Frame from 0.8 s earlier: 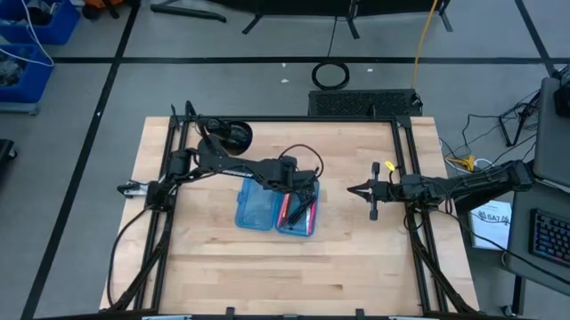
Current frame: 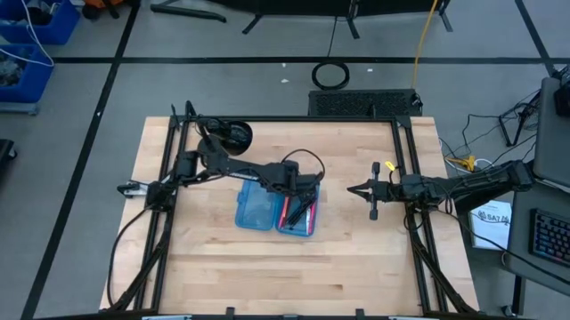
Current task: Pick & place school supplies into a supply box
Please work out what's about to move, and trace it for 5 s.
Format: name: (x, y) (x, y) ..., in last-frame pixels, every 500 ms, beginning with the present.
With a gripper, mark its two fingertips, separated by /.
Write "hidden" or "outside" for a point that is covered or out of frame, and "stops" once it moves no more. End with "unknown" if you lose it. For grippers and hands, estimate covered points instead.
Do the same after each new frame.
robot's left gripper: (289, 185)/(291, 186) (287, 183)/(294, 185) (288, 178)/(293, 185) (294, 205)/(294, 205) (253, 192)/(253, 192) (240, 182)/(240, 182) (231, 181)/(231, 181) (228, 179)/(228, 179) (225, 191)/(225, 191) stops
robot's right gripper: (348, 188)/(348, 188) (348, 188)/(348, 188) (348, 188)/(348, 188) (350, 187)/(350, 187) (351, 184)/(351, 184) (351, 182)/(351, 182) (350, 180)/(350, 180) (353, 176)/(353, 176) (355, 183)/(355, 183) (357, 185)/(357, 185) (358, 186)/(358, 186)

